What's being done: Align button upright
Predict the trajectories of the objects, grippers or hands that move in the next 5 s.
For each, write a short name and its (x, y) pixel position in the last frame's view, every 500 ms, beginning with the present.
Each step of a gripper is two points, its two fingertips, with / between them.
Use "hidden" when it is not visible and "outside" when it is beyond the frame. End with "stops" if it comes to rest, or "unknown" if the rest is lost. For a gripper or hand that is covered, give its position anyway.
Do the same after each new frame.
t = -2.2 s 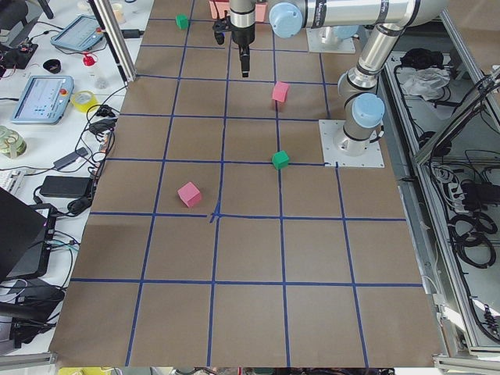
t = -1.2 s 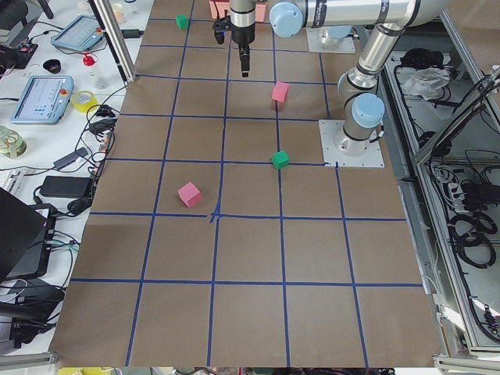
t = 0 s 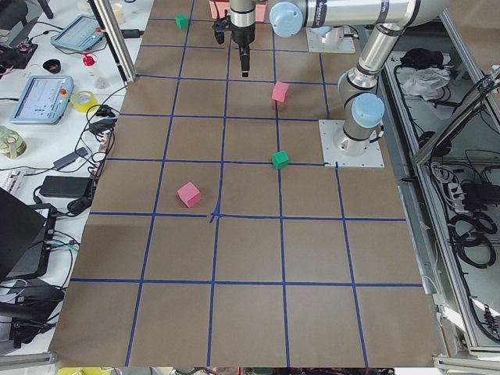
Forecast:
robot's right gripper: outside (235, 3)/outside (235, 3)/outside (235, 3)/outside (236, 7)/outside (237, 8)/outside (237, 9)/(238, 1) (239, 10)/(238, 2) (239, 11)/(239, 4) (240, 10)/(239, 6) (237, 2)/outside

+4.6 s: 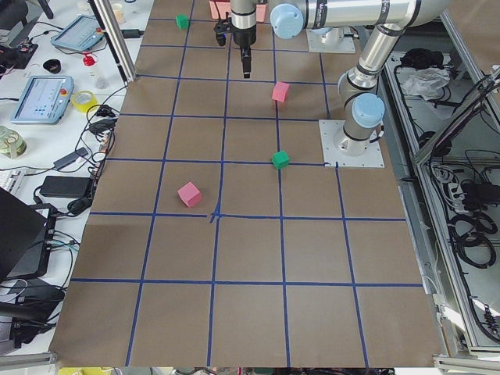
yellow-capped push button: hidden hidden hidden hidden hidden (217, 55) (221, 64) (225, 73) (227, 80) stops
robot's right gripper: (240, 10)/(239, 6) (236, 0)/outside outside outside (216, 36)/(216, 32) (214, 61)/(214, 57) (218, 76)/(219, 72) (222, 81)/(223, 77) (226, 82)/(226, 78) (226, 82)/(226, 73) (225, 60)/(224, 51)

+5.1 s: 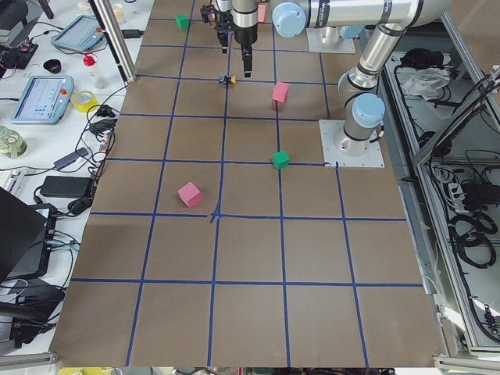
robot's left gripper: (247, 77)/(246, 61) (240, 75)/(239, 59) (241, 74)/(240, 57) (254, 85)/(253, 68) (262, 85)/(262, 69) (259, 82)/(260, 67) (251, 74)/(253, 60) (240, 79)/(242, 64) (232, 82)/(234, 67) (229, 86)/(231, 71) (229, 87)/(231, 72)
robot's right gripper: (226, 50)/(224, 41) outside outside outside outside outside outside stops

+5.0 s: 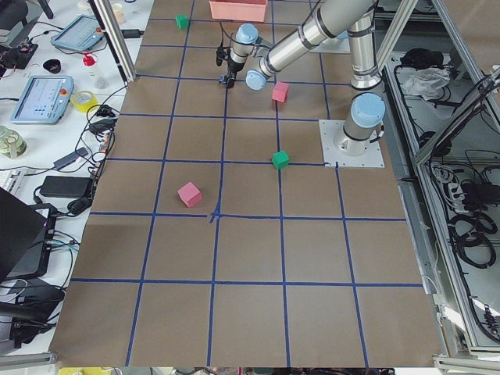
robot's left gripper: (229, 87)/(231, 72) (229, 89)/(231, 74) (229, 89)/(231, 76) (230, 85)/(231, 78) (230, 82)/(231, 76) (233, 76)/(232, 71) (239, 71)/(236, 66) (244, 65)/(239, 62) (247, 64)/(241, 62) (247, 65)/(241, 63) (247, 68)/(241, 67)

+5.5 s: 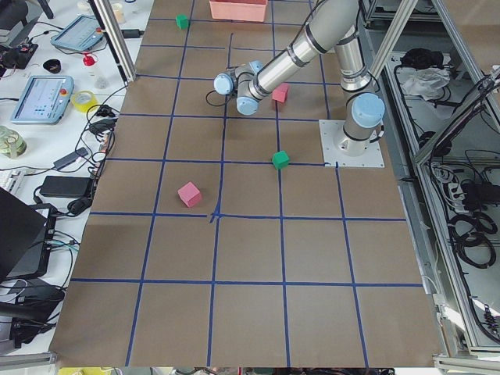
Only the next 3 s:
robot's left gripper: (249, 69)/(243, 68) (251, 72)/(238, 69) (249, 75)/(232, 72) (236, 79)/(218, 73) (222, 86)/(209, 72) (218, 77)/(215, 60) (230, 68)/(228, 53)

